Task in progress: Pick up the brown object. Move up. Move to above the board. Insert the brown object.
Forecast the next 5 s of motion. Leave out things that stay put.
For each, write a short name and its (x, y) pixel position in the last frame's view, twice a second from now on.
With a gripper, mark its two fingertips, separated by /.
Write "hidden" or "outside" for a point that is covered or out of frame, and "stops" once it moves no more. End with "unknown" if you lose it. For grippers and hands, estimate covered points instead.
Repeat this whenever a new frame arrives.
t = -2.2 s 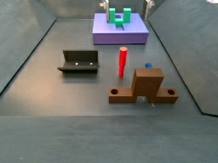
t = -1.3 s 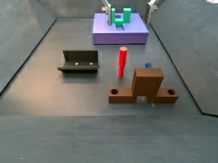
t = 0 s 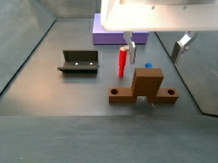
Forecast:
brown T-shaped block with two holes: (145, 87) (145, 87) (145, 87) (144, 87) (144, 87) (144, 87) (145, 86) (146, 86) (146, 85) (145, 76) (157, 40)
gripper: (132, 61)/(171, 61) (132, 68)/(169, 68) (128, 72)/(163, 72) (125, 75)/(160, 76) (125, 77)/(159, 78) (127, 81)/(161, 81) (137, 82)/(152, 82) (140, 82)/(155, 82) (138, 81)/(153, 81) (136, 73)/(151, 74) (143, 43)/(162, 43)

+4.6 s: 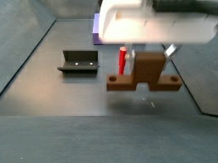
brown T-shaped block with two holes: (145, 73) (159, 32) (157, 6) hidden hidden hidden hidden hidden hidden hidden hidden
gripper: (137, 68)/(154, 68) (148, 25)/(169, 26) outside outside outside outside outside outside outside outside outside

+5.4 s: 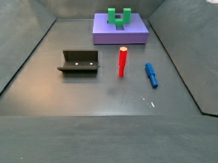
brown T-shaped block with two holes: hidden (121, 0) (120, 2) (120, 4) (120, 7) (120, 11) (119, 15) stops
gripper: outside outside outside outside outside outside/(117, 2) (117, 5)/(117, 8) (116, 5)/(117, 7) (116, 5)/(116, 8) stops

